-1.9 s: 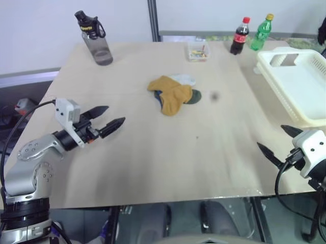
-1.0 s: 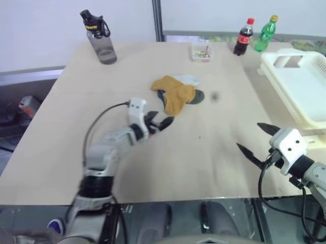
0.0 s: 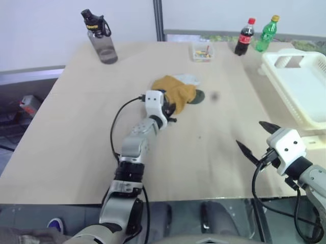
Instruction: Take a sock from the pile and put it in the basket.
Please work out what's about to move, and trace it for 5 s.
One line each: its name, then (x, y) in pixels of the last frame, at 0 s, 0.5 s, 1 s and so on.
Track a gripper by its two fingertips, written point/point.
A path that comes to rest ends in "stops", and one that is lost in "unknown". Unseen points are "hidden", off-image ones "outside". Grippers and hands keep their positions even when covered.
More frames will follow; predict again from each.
mustard yellow sock: (178, 98) (174, 108) (157, 134) (151, 132) (132, 122) (169, 133) (201, 135) (221, 133) (217, 135) (212, 144) (213, 147)
left gripper: (167, 102)/(175, 104) (161, 116)/(163, 117) (138, 141)/(141, 144) (131, 138)/(136, 142) (116, 119)/(118, 122) (175, 130)/(176, 132) (210, 126)/(211, 129) (202, 123)/(207, 130) (207, 132)/(212, 138) (201, 142)/(203, 145) (180, 104)/(187, 109)
right gripper: (236, 140)/(259, 122) (233, 141)/(255, 122) (218, 144)/(236, 125) (200, 142)/(216, 122) (206, 147)/(221, 125) (210, 149)/(227, 126) (219, 151)/(239, 134) (227, 142)/(248, 133) (238, 137)/(251, 136) (237, 146)/(242, 145) (240, 136)/(253, 131)

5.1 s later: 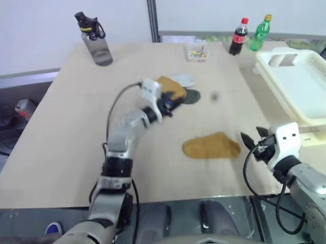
left gripper: (174, 93)/(183, 99) (155, 86)/(160, 87) (154, 82)/(157, 83) (151, 83)/(154, 84) (150, 80)/(153, 82) (152, 78)/(157, 80) (154, 80)/(160, 82) (155, 81)/(164, 84) (161, 87)/(169, 90) (163, 84)/(171, 85) (166, 82)/(173, 81)
right gripper: (241, 132)/(256, 127) (214, 120)/(228, 108) (207, 115)/(230, 94) (212, 119)/(234, 99) (224, 129)/(249, 109) (228, 134)/(252, 112) (227, 133)/(249, 111) stops

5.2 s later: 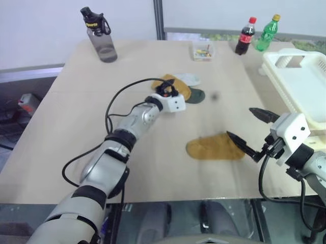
mustard yellow sock: (173, 86) (173, 86) (173, 86) (173, 86) (173, 86) (172, 87) (169, 103) (171, 125) (180, 123) stops
left gripper: (167, 81)/(174, 79) (169, 81)/(175, 81) (172, 81)/(176, 81) (170, 81)/(174, 81) (170, 81)/(173, 81) (164, 84)/(167, 85) (159, 105)/(163, 107) (167, 131)/(171, 133) (172, 122)/(176, 124) (153, 121)/(160, 123) (155, 123)/(158, 125)
right gripper: (227, 131)/(249, 108) (227, 131)/(250, 108) (227, 130)/(250, 108) (227, 131)/(251, 108) (226, 131)/(250, 109) (226, 130)/(250, 109) (227, 129)/(250, 108) (225, 131)/(248, 110) (217, 135)/(238, 115) (209, 137)/(227, 115) (215, 141)/(234, 119)

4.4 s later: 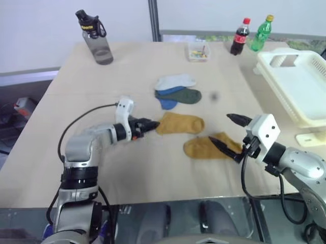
mustard yellow sock: (179, 124) (179, 124) (169, 117) (156, 106) (179, 125) (184, 127) (197, 132) (215, 144) (213, 144) (212, 144) (211, 143)
left gripper: (152, 120)/(160, 123) (154, 123)/(159, 125) (155, 116)/(156, 118) (172, 105)/(177, 108) (184, 120)/(194, 127) (162, 118)/(170, 124) (176, 130)/(179, 132) (196, 142)/(197, 144) (189, 137)/(193, 143) (180, 131)/(189, 143) (178, 135)/(187, 145)
right gripper: (208, 136)/(226, 114) (214, 140)/(232, 118) (218, 142)/(237, 121) (215, 139)/(235, 120) (208, 136)/(224, 125) (204, 130)/(211, 128) (220, 133)/(226, 130) (238, 145)/(243, 144) (237, 145)/(242, 143) (235, 145)/(240, 143) (224, 141)/(231, 138)

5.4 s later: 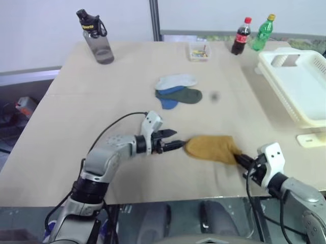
mustard yellow sock: (214, 150) (214, 150) (203, 147) (200, 149) (200, 150) (202, 151) (204, 151) (220, 157) (229, 160) (228, 157) (219, 148)
mustard yellow sock: (214, 148) (214, 149) (203, 145) (200, 148) (200, 149) (202, 150) (204, 150) (220, 156) (229, 160) (228, 156) (219, 147)
left gripper: (177, 132)/(186, 143) (191, 138)/(195, 144) (183, 136)/(184, 138) (174, 143)/(177, 145) (182, 150)/(184, 153) (182, 146)/(184, 148) (195, 143)/(197, 145) (227, 139)/(220, 149) (250, 142)/(238, 153) (210, 125)/(203, 136) (205, 132)/(199, 138)
right gripper: (234, 156)/(240, 154) (233, 156)/(239, 155) (236, 156)/(249, 147) (217, 153)/(222, 149) (213, 153)/(217, 151) (214, 155)/(218, 153) (214, 156)/(219, 154) (221, 166)/(225, 163) (237, 180)/(240, 177) (233, 169)/(250, 159) (229, 151)/(237, 146)

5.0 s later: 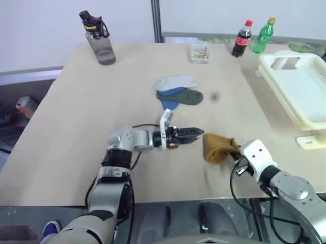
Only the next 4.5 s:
mustard yellow sock: (219, 148) (213, 148) (207, 148) (203, 148) (201, 151) (194, 155) (209, 136) (238, 109) (269, 102) (300, 95)
mustard yellow sock: (219, 147) (213, 147) (207, 147) (203, 148) (201, 151) (194, 155) (209, 136) (238, 108) (269, 101) (300, 94)
left gripper: (205, 132)/(199, 138) (202, 134)/(200, 140) (200, 137)/(206, 143) (195, 136)/(204, 144) (174, 121)/(179, 135) (168, 126)/(169, 149) (171, 126)/(172, 149) (176, 120)/(180, 142) (179, 111)/(188, 130) (182, 102)/(196, 118)
right gripper: (229, 151)/(237, 146) (223, 151)/(229, 146) (215, 151)/(219, 145) (211, 154)/(214, 142) (202, 150)/(214, 144) (192, 155)/(205, 143) (207, 137)/(215, 129) (237, 108)/(243, 106) (262, 102)/(278, 97) (287, 97)/(314, 89)

